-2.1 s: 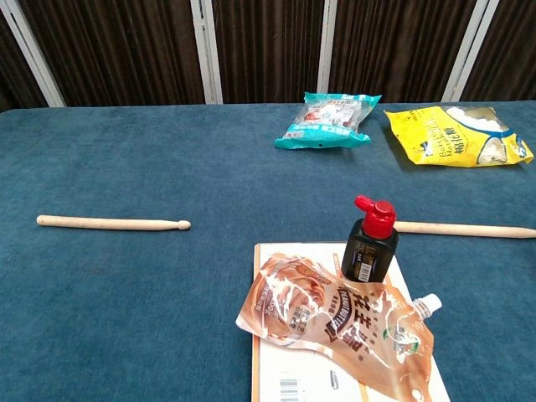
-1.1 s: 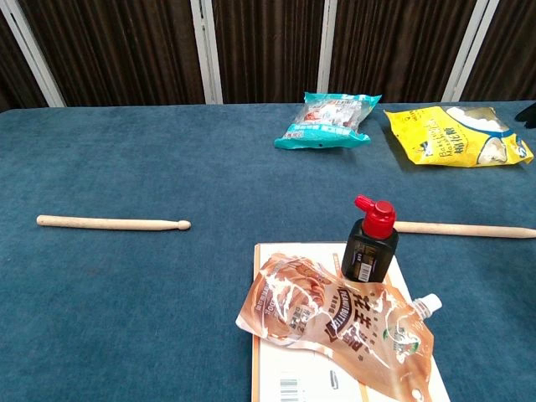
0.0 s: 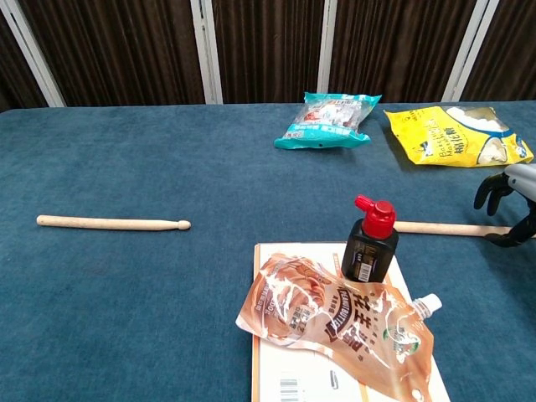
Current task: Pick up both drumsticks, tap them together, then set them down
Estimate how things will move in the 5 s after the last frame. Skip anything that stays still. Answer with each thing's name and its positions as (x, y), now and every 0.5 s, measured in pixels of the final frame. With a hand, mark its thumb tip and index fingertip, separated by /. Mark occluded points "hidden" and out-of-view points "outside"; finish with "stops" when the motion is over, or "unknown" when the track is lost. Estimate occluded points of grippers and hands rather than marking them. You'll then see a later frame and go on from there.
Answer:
wooden drumstick with black ring: (467, 229) (468, 231) (468, 234) (469, 234) (469, 232) (470, 233) (470, 234) (466, 222) (451, 142) (453, 35) (468, 5)
right robot hand: (487, 237)/(491, 214) (483, 241)/(489, 223) (477, 243)/(486, 227) (472, 242)/(484, 229) (470, 239)/(484, 229) (471, 241)/(485, 230) (469, 243)/(484, 231) (464, 231)/(481, 220) (450, 151)/(466, 142) (446, 68)/(462, 57) outside

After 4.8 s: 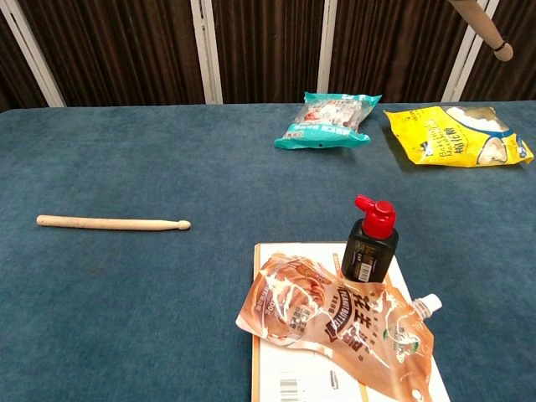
wooden drumstick with black ring: (466, 5) (472, 4) (496, 6) (513, 7) (521, 7) (515, 7) (514, 8) (514, 8) (513, 8) (506, 9) (487, 10)
plain wooden drumstick: (114, 224) (114, 224) (114, 224) (114, 224) (112, 225) (105, 226) (93, 224) (85, 220) (77, 216) (73, 186) (71, 112)
left robot hand: outside (19, 212)/(35, 174) (63, 222)/(71, 194) (82, 231)/(84, 208) (85, 235)/(81, 218) (79, 235)/(71, 219) (70, 235)/(58, 219) (62, 234)/(49, 217) (57, 228)/(44, 211) (57, 197)/(41, 180) (59, 130)/(36, 111)
right robot hand: outside outside outside outside outside outside outside outside outside (477, 2)/(494, 0) (466, 3)/(484, 0)

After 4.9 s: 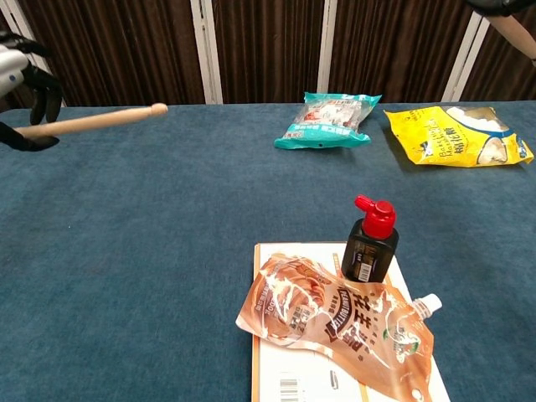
wooden drumstick with black ring: (494, 12) (461, 5) (405, 3) (364, 5) (353, 7) (348, 4) (345, 5) (343, 6) (350, 7) (369, 4) (392, 52)
plain wooden drumstick: (67, 126) (88, 52) (138, 36) (185, 44) (202, 32) (230, 35) (236, 34) (232, 32) (220, 33) (198, 39) (85, 84)
left robot hand: (56, 141)/(34, 122) (70, 86)/(44, 67) (127, 72)/(106, 57) (175, 78)/(152, 63) (191, 64)/(169, 50) (219, 67)/(196, 51) (225, 67)/(202, 50) (222, 64)/(199, 48) (210, 64)/(187, 50) (181, 71)/(159, 55) (66, 106)/(45, 88)
right robot hand: (466, 3)/(484, 0) outside outside (335, 3)/(353, 0) (330, 5)/(349, 0) (324, 3)/(344, 0) (320, 3)/(340, 0) (318, 5)/(338, 0) (325, 6)/(345, 0) (349, 4)/(368, 0) (386, 59)/(401, 46)

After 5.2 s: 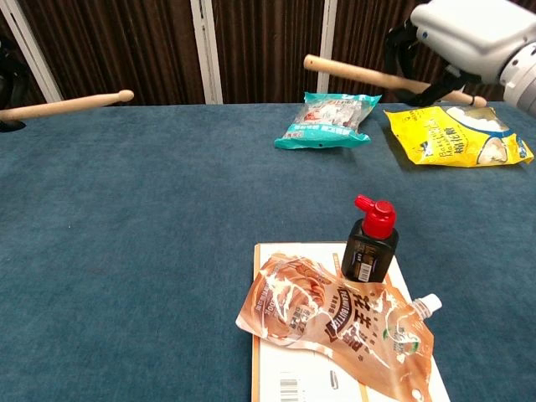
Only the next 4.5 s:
wooden drumstick with black ring: (395, 83) (374, 162) (348, 181) (346, 184) (343, 184) (339, 181) stops
plain wooden drumstick: (37, 111) (57, 164) (78, 187) (87, 187) stops
left robot hand: (23, 126)/(3, 106) (31, 173)/(14, 157) (59, 193)/(48, 178) (54, 188)/(55, 166) (56, 191)/(84, 131) outside outside outside outside outside
right robot hand: (394, 93)/(408, 77) (373, 170)/(384, 155) (353, 189)/(365, 176) (365, 180)/(364, 158) (401, 183)/(375, 119) (476, 118)/(468, 35) outside outside outside outside

